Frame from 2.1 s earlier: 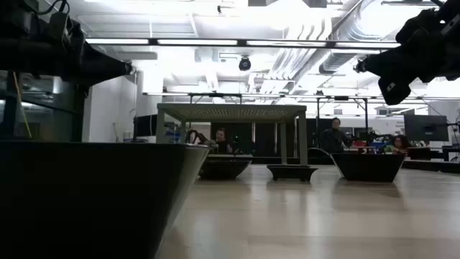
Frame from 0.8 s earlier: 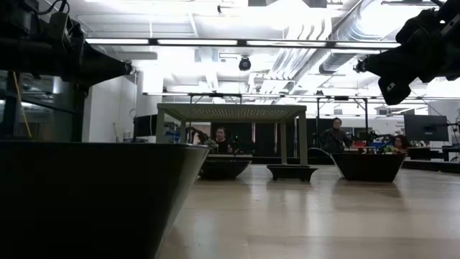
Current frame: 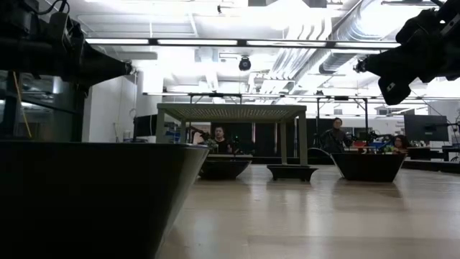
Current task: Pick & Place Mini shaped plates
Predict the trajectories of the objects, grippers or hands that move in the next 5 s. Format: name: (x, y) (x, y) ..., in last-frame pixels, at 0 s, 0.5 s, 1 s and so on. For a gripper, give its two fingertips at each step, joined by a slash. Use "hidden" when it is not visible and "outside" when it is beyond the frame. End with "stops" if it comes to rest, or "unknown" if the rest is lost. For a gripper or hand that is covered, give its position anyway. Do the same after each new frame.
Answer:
robot's right gripper: (369, 64)/(366, 68) (369, 64)/(366, 68) (369, 64)/(366, 68) (370, 45)/(367, 50) (350, 41)/(348, 46) (336, 77)/(337, 80) (336, 103)/(339, 105) (341, 128)/(345, 129) (350, 136)/(354, 136) (345, 145)/(354, 143) (348, 154)/(356, 152)

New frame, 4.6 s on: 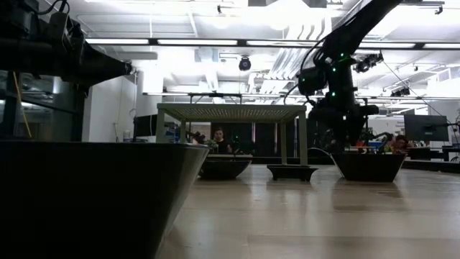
dark mini shaped plate: hidden hidden hidden hidden hidden hidden hidden hidden hidden (332, 113) (301, 94)
robot's right gripper: (345, 148)/(354, 146) (349, 156)/(357, 153) (349, 159)/(356, 157) (349, 159)/(355, 158) (349, 166)/(356, 165) (349, 166)/(356, 165) (352, 166)/(354, 165) (353, 156)/(353, 156) (347, 133)/(347, 133) (331, 104)/(331, 104) (304, 91)/(304, 91)

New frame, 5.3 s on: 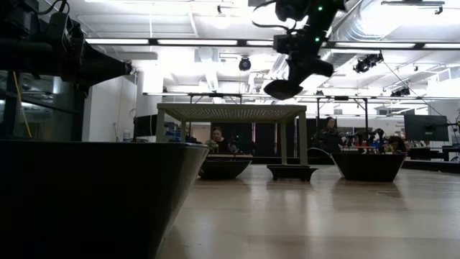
dark mini shaped plate: (283, 89) (277, 94) (271, 98) (267, 102) stops
robot's right gripper: (289, 91)/(289, 91) (272, 90)/(272, 89) (274, 101)/(274, 101) (275, 102)/(274, 102) (279, 95)/(275, 93) (318, 71)/(317, 73) (333, 56)/(333, 61) (355, 35)/(354, 41) outside outside outside

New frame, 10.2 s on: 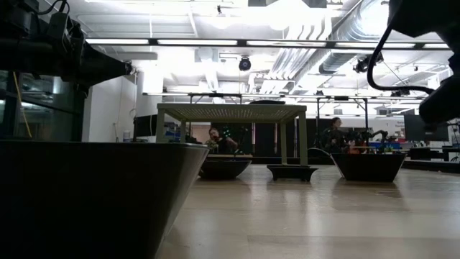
dark mini shaped plate: hidden hidden hidden (330, 76) (291, 73) (266, 77) (260, 90) (263, 92) (267, 91) (267, 93) (267, 97)
robot's right gripper: outside outside (420, 78)/(420, 78) (337, 64)/(337, 64) (305, 67)/(305, 67) (282, 75)/(282, 75) (278, 92)/(278, 92) (280, 90)/(280, 90) (282, 90)/(282, 90) (283, 92)/(283, 92) (282, 97)/(282, 97)

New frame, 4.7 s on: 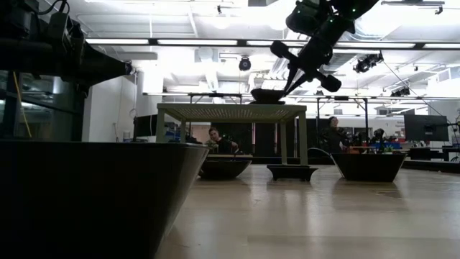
robot's right gripper: (283, 96)/(283, 96) (282, 98)/(282, 98) (283, 99)/(281, 98) (285, 97)/(281, 95) (306, 89)/(304, 87) (345, 94)/(347, 93) (363, 102)/(366, 101) (379, 129)/(384, 129) (377, 143)/(382, 143) (371, 151)/(379, 150) (376, 156)/(384, 155)

